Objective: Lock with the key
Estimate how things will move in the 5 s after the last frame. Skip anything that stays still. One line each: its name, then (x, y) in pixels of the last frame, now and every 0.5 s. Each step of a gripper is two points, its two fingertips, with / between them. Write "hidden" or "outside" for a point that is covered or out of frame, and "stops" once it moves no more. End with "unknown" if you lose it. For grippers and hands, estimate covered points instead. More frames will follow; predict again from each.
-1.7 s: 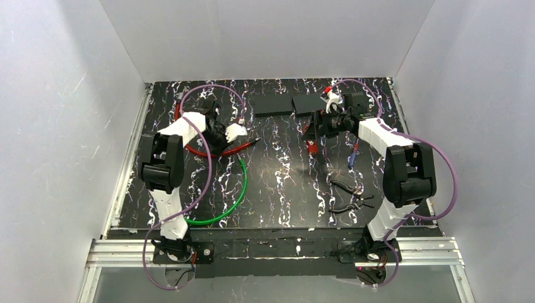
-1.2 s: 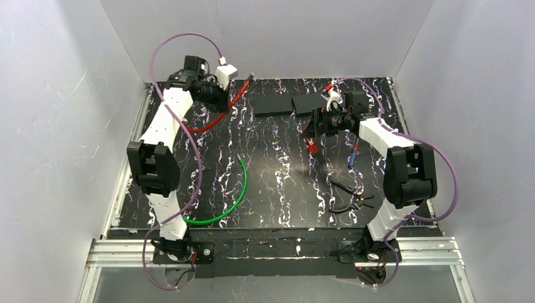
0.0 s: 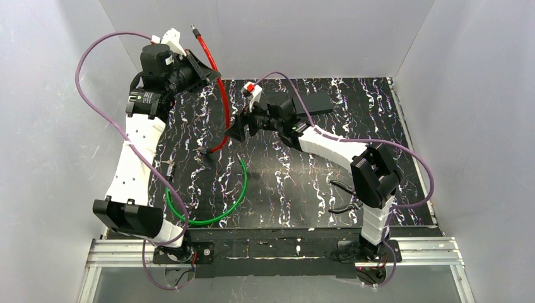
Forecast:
red cable lock: (213, 92) (213, 95) (261, 63) (268, 88) (259, 137) (255, 151) (253, 151) (249, 129) stops
small metal keys: (200, 153) (204, 155) (244, 129) (273, 155) (290, 188) (293, 192) (291, 187) (283, 168) (284, 171) (286, 160) (288, 156)
left gripper: (217, 80)/(221, 75) (216, 80)/(219, 75) (206, 103)/(220, 89) (196, 134)/(219, 117) (197, 148)/(222, 133) (206, 150)/(232, 140) (219, 145)/(243, 140) (241, 127)/(246, 124) (242, 123)/(247, 120) (243, 121)/(247, 117) (243, 126)/(247, 123)
right gripper: (226, 134)/(237, 118) (224, 126)/(233, 121) (259, 89)/(264, 85) (284, 102)/(288, 97) (285, 141)/(290, 136) (282, 152)/(287, 148) (280, 151)/(286, 146) (287, 139)/(292, 128) (287, 135)/(293, 124) (285, 133)/(291, 126) (287, 129)/(292, 124)

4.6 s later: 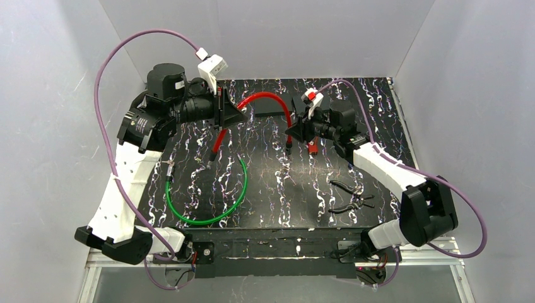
red cable lock: (252, 125) (252, 127) (257, 128) (272, 126) (272, 124) (274, 121) (283, 114) (289, 108) stops
small metal keys: (287, 158) (288, 156) (288, 149) (286, 133) (285, 134) (277, 145) (274, 153) stops
left gripper: (243, 121)/(247, 117) (243, 127)/(246, 124) (239, 138)/(245, 134) (229, 161)/(244, 155) (237, 174)/(249, 171) (248, 164)/(255, 160) (264, 148)/(270, 144) (273, 140)/(278, 135) stops
right gripper: (285, 132)/(291, 126) (288, 128)/(292, 124) (290, 121)/(294, 117) (292, 105)/(295, 102) (292, 104)/(295, 101) (289, 107)/(292, 103) (286, 116)/(289, 113) stops

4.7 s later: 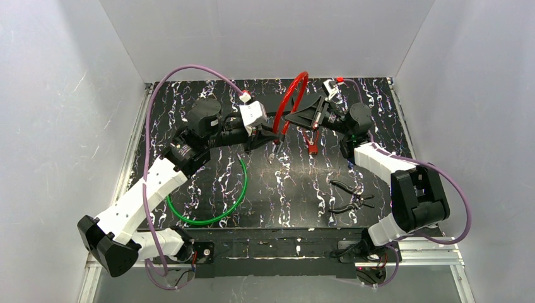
left gripper: (275, 140)/(279, 136) (274, 142)/(278, 137) (273, 144)/(277, 139) (273, 146)/(276, 141) (262, 158)/(273, 149) (256, 167)/(272, 156) (255, 172)/(271, 161) (257, 175)/(272, 160) (256, 173)/(269, 157) (256, 169)/(272, 156) (258, 165)/(275, 153)

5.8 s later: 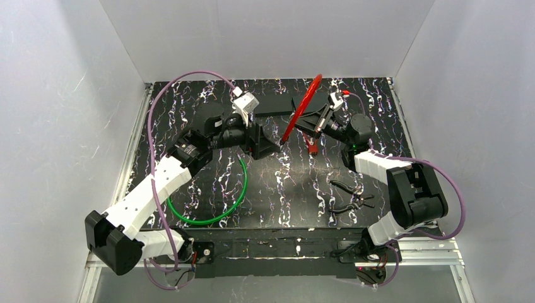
red cable lock: (301, 110) (295, 110) (296, 115) (297, 118) (300, 117) (300, 118) (298, 117) (302, 108) (299, 115) (280, 139) (276, 148)
small metal keys: (276, 151) (278, 154) (277, 162) (276, 165) (276, 165) (276, 163) (272, 169) (266, 177) (255, 177) (242, 165) (237, 160)
left gripper: (261, 158)/(280, 148) (276, 144)/(287, 134) (279, 141)/(292, 133) (273, 152)/(288, 143) (264, 166)/(281, 159) (261, 172)/(276, 165) (267, 170)/(274, 167) (266, 175)/(269, 173) (254, 174)/(257, 171) (240, 164)/(243, 162) (235, 161)/(237, 159)
right gripper: (294, 125)/(298, 118) (288, 127)/(293, 122) (288, 126)/(292, 122) (288, 125)/(292, 121) (289, 124)/(293, 119) (290, 124)/(294, 119) (290, 122)/(294, 118) (297, 115)/(301, 110) (302, 121)/(306, 116) (290, 141)/(295, 137) (288, 147)/(294, 145)

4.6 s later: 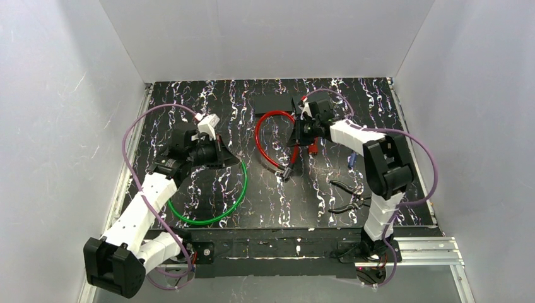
green cable lock: (206, 192) (206, 192) (206, 192) (206, 192) (206, 192) (206, 192) (206, 192) (206, 192) (206, 191) (205, 187) (203, 182)
small metal keys: (240, 162) (237, 160) (234, 146) (249, 129) (269, 143) (275, 145) stops
left gripper: (237, 162)/(240, 160) (234, 161)/(237, 158) (232, 145)/(234, 143) (247, 129)/(250, 126) (266, 142)/(271, 141) (264, 146)/(272, 147) (239, 168)/(247, 165) (219, 209)/(231, 200) (213, 223)/(229, 212) (216, 214)/(230, 205) (219, 201)/(228, 195)
right gripper: (288, 145)/(293, 141) (288, 148)/(294, 146) (285, 134)/(291, 116) (296, 121)/(308, 102) (308, 131)/(319, 114) (308, 133)/(320, 115) (308, 134)/(320, 117) stops

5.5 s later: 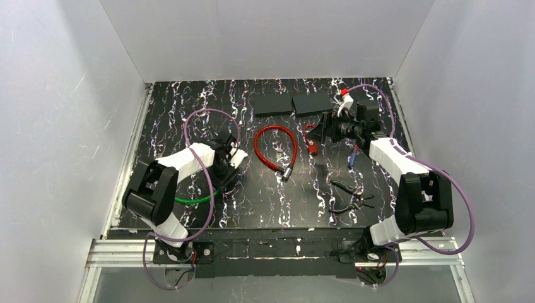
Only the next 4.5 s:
green cable lock: (201, 176) (203, 154) (207, 137) (210, 134) (212, 133) (222, 130) (230, 138) (231, 155) (232, 163) (232, 167)
left gripper: (222, 188)/(227, 186) (224, 157)/(229, 155) (221, 131)/(225, 128) (217, 118)/(220, 115) (213, 111)/(216, 108) (201, 119)/(217, 111) (194, 139)/(218, 128) (195, 160)/(219, 150) (195, 171)/(223, 163) (191, 170)/(221, 161)
right gripper: (307, 136)/(320, 120) (298, 125)/(313, 108) (271, 133)/(286, 115) (242, 149)/(257, 131) (232, 150)/(242, 141) (240, 143)/(246, 138) (249, 146)/(255, 141) (253, 160)/(259, 155) (257, 168)/(262, 163) (257, 170)/(262, 165)

